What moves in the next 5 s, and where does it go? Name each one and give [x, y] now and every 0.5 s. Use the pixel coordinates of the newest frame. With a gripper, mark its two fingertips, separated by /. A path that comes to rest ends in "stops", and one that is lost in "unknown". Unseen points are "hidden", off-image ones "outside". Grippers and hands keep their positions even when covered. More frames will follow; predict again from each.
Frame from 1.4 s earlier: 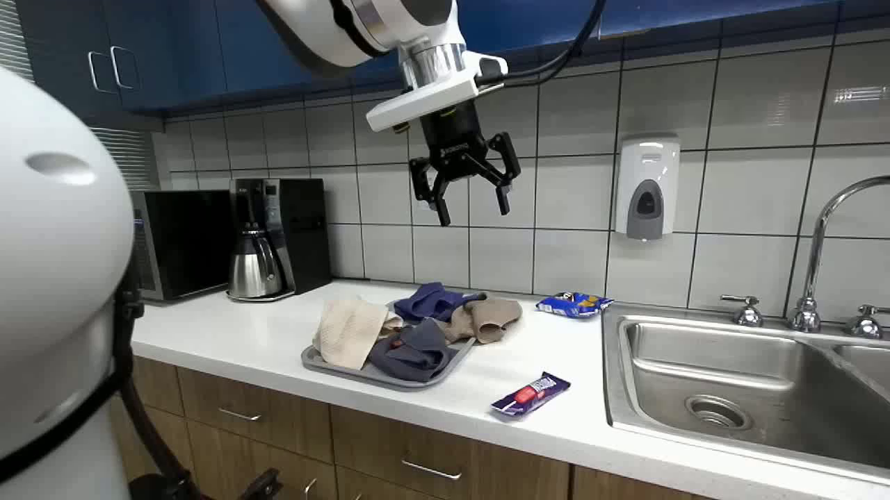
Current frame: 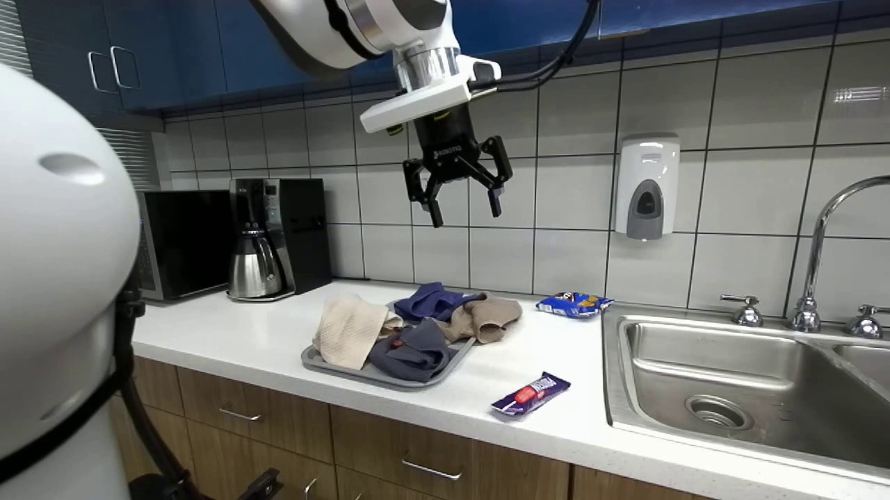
gripper: [498, 216]/[442, 227] [466, 222]/[413, 230] [426, 229]/[377, 237] [397, 243]/[353, 248] [382, 249]/[341, 255] [374, 258]/[336, 263] [364, 275]/[329, 277] [362, 291]/[328, 293] [356, 301]/[322, 302] [363, 312]/[330, 313] [366, 322]/[341, 322]

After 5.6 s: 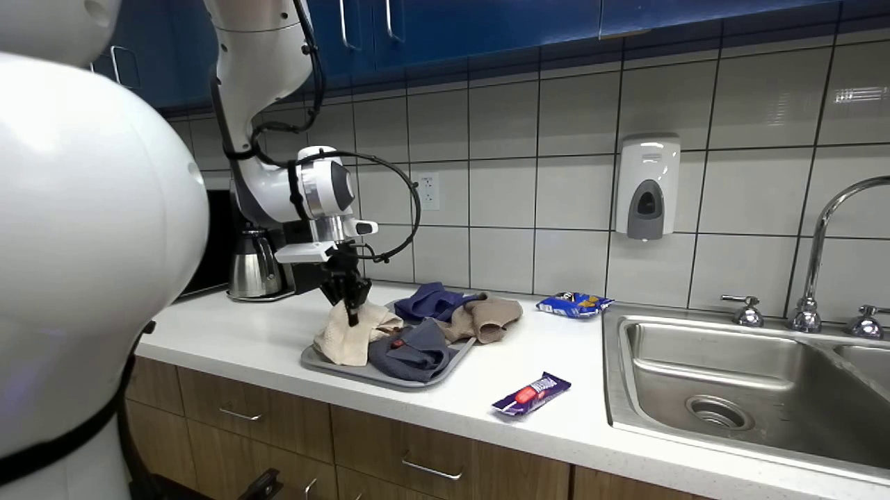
cream cloth: [355, 332] [349, 319] [343, 305] [328, 296] [301, 286] [281, 285] [264, 291] [254, 302] [249, 313] [245, 317] [243, 318]
gripper: [354, 324]/[352, 324] [354, 310]/[352, 310] [344, 288]/[342, 288] [319, 274]/[317, 274] [297, 265]/[295, 265] [277, 261]/[275, 261] [261, 270]/[259, 270] [251, 286]/[249, 286] [249, 301]/[247, 302] [259, 299]/[236, 301] [273, 286]/[233, 289]

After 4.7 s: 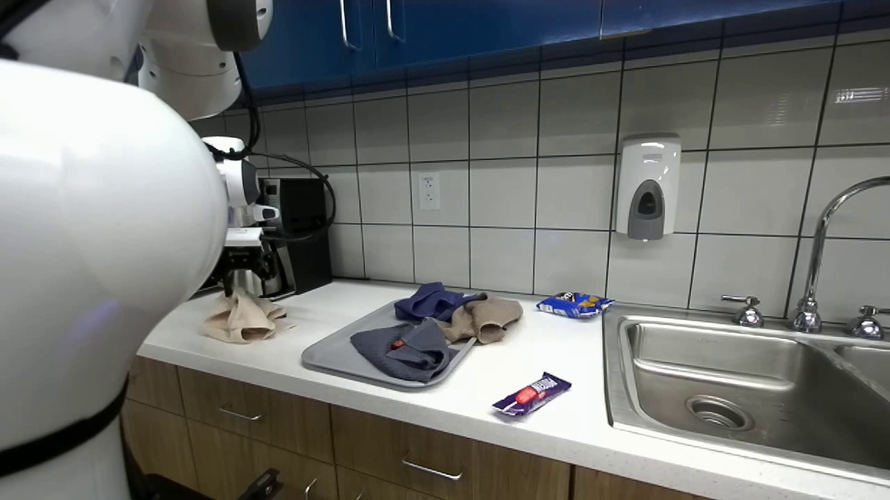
gripper: [265, 293]/[232, 295] [282, 282]/[244, 285] [308, 278]/[272, 281] [327, 276]/[291, 280] [342, 274]/[307, 278] [369, 277]/[335, 280] [394, 279]/[361, 281] [410, 280]/[377, 282] [421, 279]/[388, 280] [429, 283]/[396, 282] [434, 289]/[402, 287]

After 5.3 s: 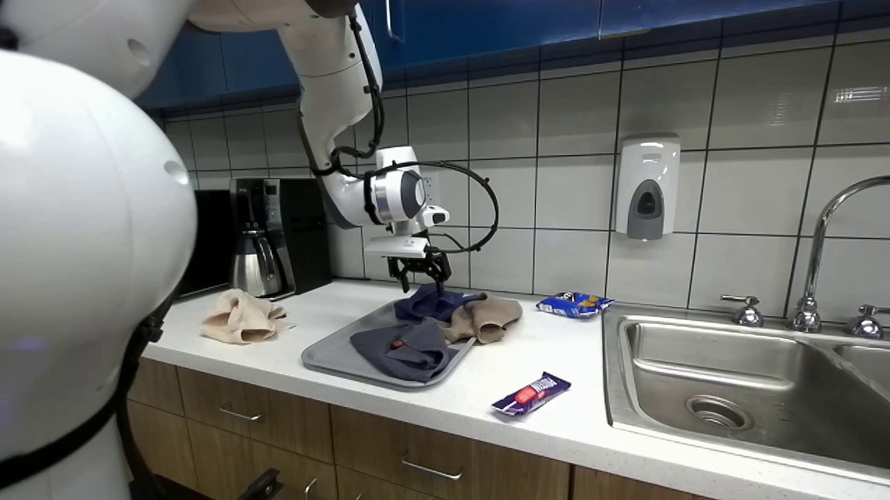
navy blue cloth: [434, 303] [434, 303] [434, 306] [434, 307] [434, 307] [433, 307] [423, 302] [412, 298] [400, 293] [376, 288] [356, 284]
gripper: [440, 293]/[408, 292] [444, 303]/[412, 301] [445, 309]/[414, 308] [441, 314]/[421, 313] [434, 313]/[429, 313] [433, 312]/[429, 311] [427, 301]/[423, 301] [415, 288]/[411, 288] [397, 279]/[393, 279] [371, 273]/[367, 274] [350, 268]/[346, 268]

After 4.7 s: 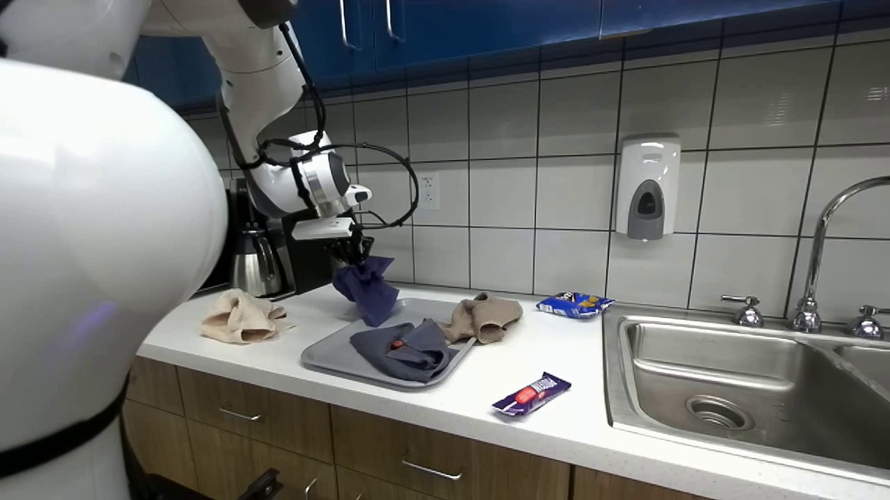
navy blue cloth: [366, 287] [351, 283] [337, 282] [325, 280] [318, 283] [316, 291] [314, 300] stops
gripper: [362, 272]/[358, 273] [346, 266]/[342, 267] [333, 265]/[329, 265] [321, 263]/[317, 263] [313, 266]/[309, 266] [318, 271]/[307, 273] [331, 264]/[304, 267] [347, 262]/[318, 266] [363, 263]/[334, 268] [378, 265]/[349, 270] [396, 267]/[366, 272]

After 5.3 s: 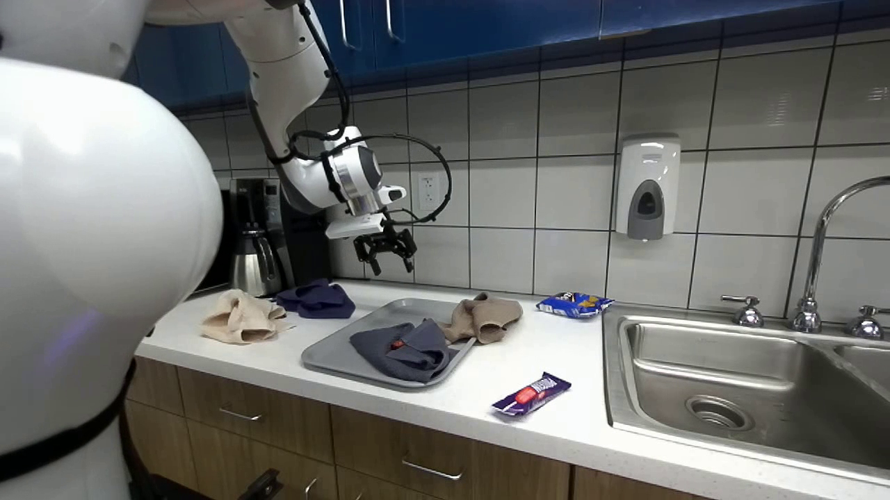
brown cloth: [481, 319] [481, 319] [481, 319] [481, 319] [481, 319] [481, 320] [483, 321] [484, 321] [490, 321] [504, 323] [523, 325]
gripper: [410, 270]/[380, 274] [441, 277]/[410, 280] [465, 283]/[434, 286] [486, 292]/[454, 295] [497, 306]/[465, 308] [505, 315]/[473, 316] [504, 318]/[475, 320] [493, 323]/[483, 323] [495, 320]/[492, 320] [517, 316]/[514, 316] [546, 319]/[543, 319]

